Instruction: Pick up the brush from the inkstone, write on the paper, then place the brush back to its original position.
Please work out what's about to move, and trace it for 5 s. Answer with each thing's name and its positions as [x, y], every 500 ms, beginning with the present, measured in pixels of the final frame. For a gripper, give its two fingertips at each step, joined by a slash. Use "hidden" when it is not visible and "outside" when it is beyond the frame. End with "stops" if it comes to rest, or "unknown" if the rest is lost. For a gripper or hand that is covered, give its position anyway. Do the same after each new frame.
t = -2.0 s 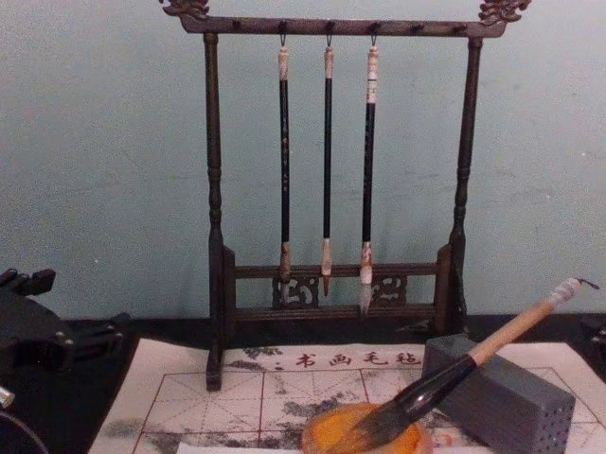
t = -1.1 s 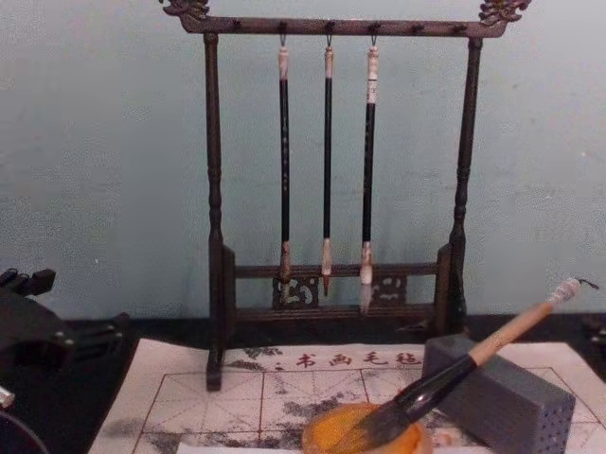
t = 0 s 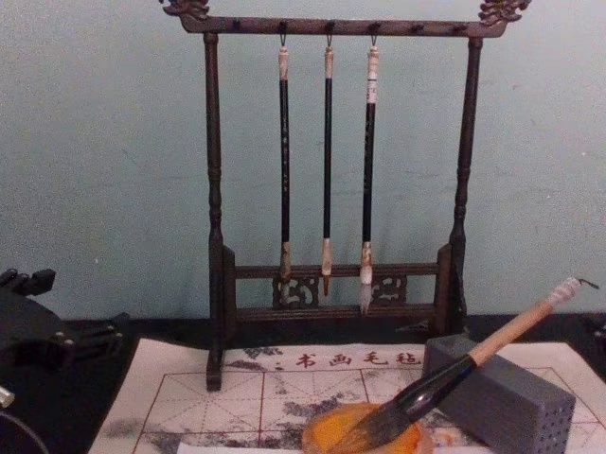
right gripper: [583, 325]/[604, 376] [591, 324]/[604, 376] [568, 314]/[594, 367] [544, 303]/[582, 358] [524, 289]/[565, 347] [519, 280]/[564, 341] [515, 274]/[562, 337] [513, 272]/[561, 336] [515, 276]/[559, 334] [517, 282]/[556, 330] [523, 291]/[552, 323]

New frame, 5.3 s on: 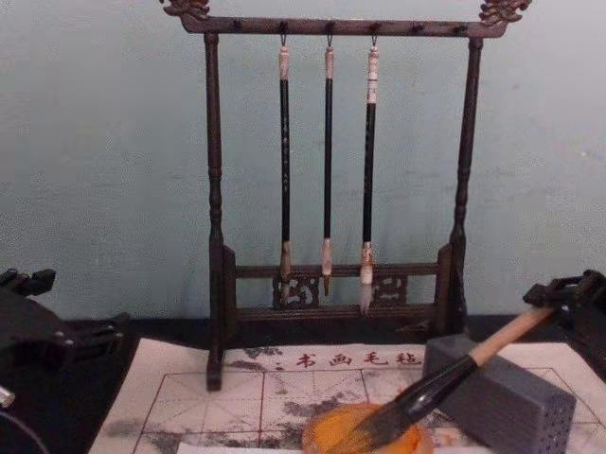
large wooden-handled calligraphy brush: [450, 375] [450, 375] [453, 368] [453, 350] [456, 328] [459, 319] [467, 325] [487, 344] [502, 369] [508, 393] [505, 398]
right gripper: [527, 297]/[549, 318] [528, 297]/[550, 318] [532, 290]/[553, 311] [533, 276]/[554, 298] [540, 255]/[559, 278] [544, 241]/[564, 265] [550, 238]/[571, 263] [568, 246]/[589, 271] [578, 263]/[599, 288] [580, 281]/[600, 306] [575, 286]/[597, 311]

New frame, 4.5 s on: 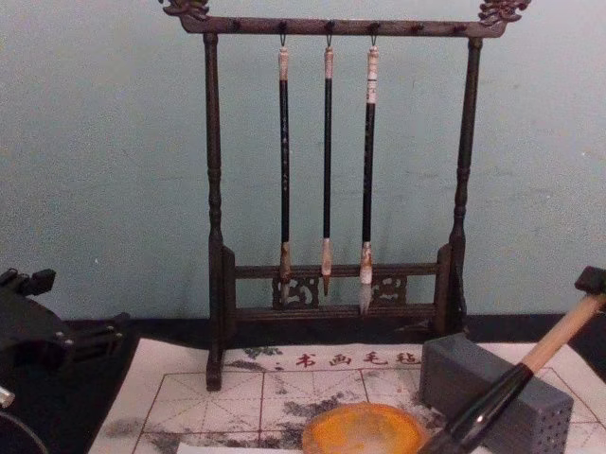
large wooden-handled calligraphy brush: [508, 393] [505, 398] [502, 403] [500, 408] [505, 410] [515, 406] [524, 401] [530, 396] [527, 385] [512, 371] [487, 365]
right gripper: [580, 281]/[600, 306] [575, 286]/[597, 311] [571, 290]/[593, 316] [566, 295]/[589, 321] [570, 298]/[593, 324] [579, 296]/[601, 321] [590, 293]/[604, 319] [598, 289]/[604, 315] [597, 279]/[604, 305] [586, 270]/[599, 295] [563, 270]/[581, 294]

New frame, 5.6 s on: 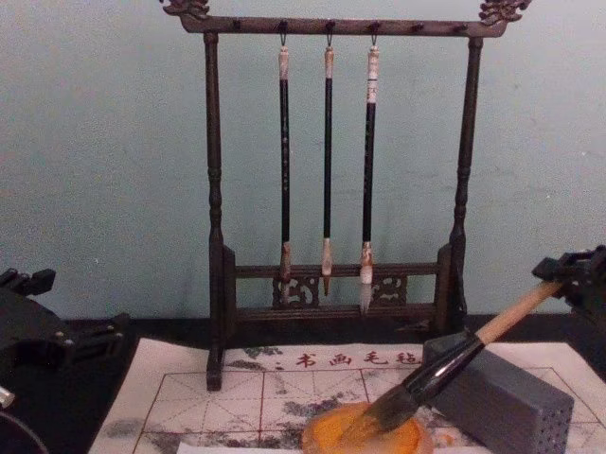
large wooden-handled calligraphy brush: [457, 358] [455, 362] [452, 366] [450, 370] stops
right gripper: [536, 270]/[559, 293] [533, 279]/[555, 301] [530, 285]/[552, 307] [529, 291]/[551, 313] [529, 292]/[551, 314] [526, 288]/[554, 319] [520, 279]/[561, 328] [517, 271]/[566, 333] [515, 268]/[568, 335] [519, 259]/[574, 325] [540, 238]/[592, 304]

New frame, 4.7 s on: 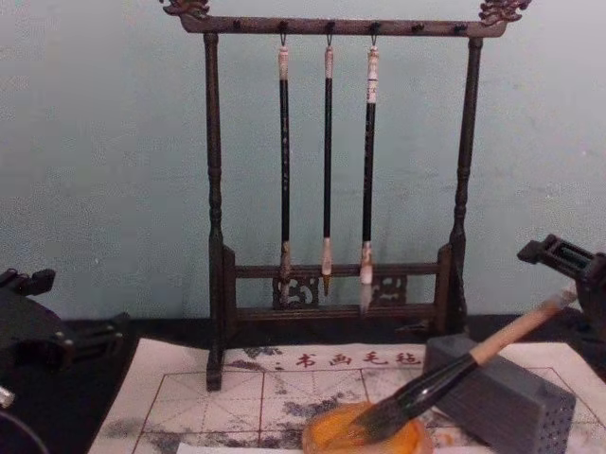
right gripper: [522, 253]/[578, 319] [553, 227]/[601, 294] outside outside outside outside outside outside outside outside outside

